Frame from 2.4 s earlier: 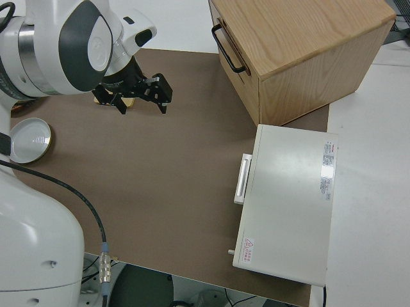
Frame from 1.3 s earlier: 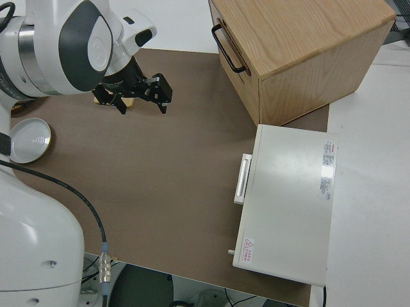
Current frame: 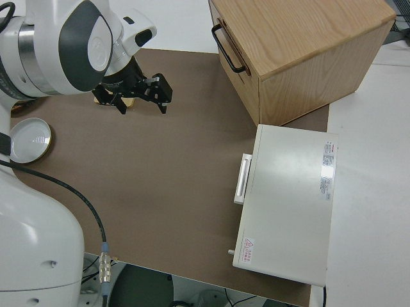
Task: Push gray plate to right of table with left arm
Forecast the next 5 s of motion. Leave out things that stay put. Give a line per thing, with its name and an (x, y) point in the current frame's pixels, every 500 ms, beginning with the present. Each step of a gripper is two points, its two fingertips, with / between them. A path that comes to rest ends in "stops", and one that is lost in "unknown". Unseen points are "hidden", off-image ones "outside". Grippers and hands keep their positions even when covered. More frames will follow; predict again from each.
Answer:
gray plate: (29, 140) (29, 140) (29, 140) (29, 144) (28, 148) (36, 148) (46, 149) (62, 151) (85, 154) (110, 157) (129, 157)
left gripper: outside outside (2, 158)/(13, 149) (5, 156)/(11, 150) (8, 154)/(9, 152) (18, 154)/(19, 152) (28, 155)/(29, 153) (43, 159)/(44, 157) (66, 164)/(67, 161) (90, 168)/(90, 166) (109, 170)/(110, 168)

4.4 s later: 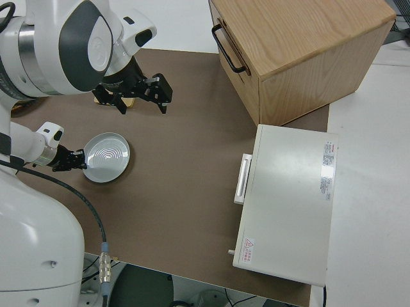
gray plate: (106, 157) (125, 157) (143, 158) (149, 159) (155, 161) (160, 162) stops
left gripper: (86, 168)/(86, 166) (105, 170)/(106, 167) (123, 171)/(124, 169) (129, 173)/(131, 171) (135, 174)/(137, 172) (133, 173)/(140, 168) (115, 166)/(138, 152) (78, 142)/(104, 131) (52, 118)/(80, 110) (44, 96)/(73, 89) (37, 79)/(68, 73)

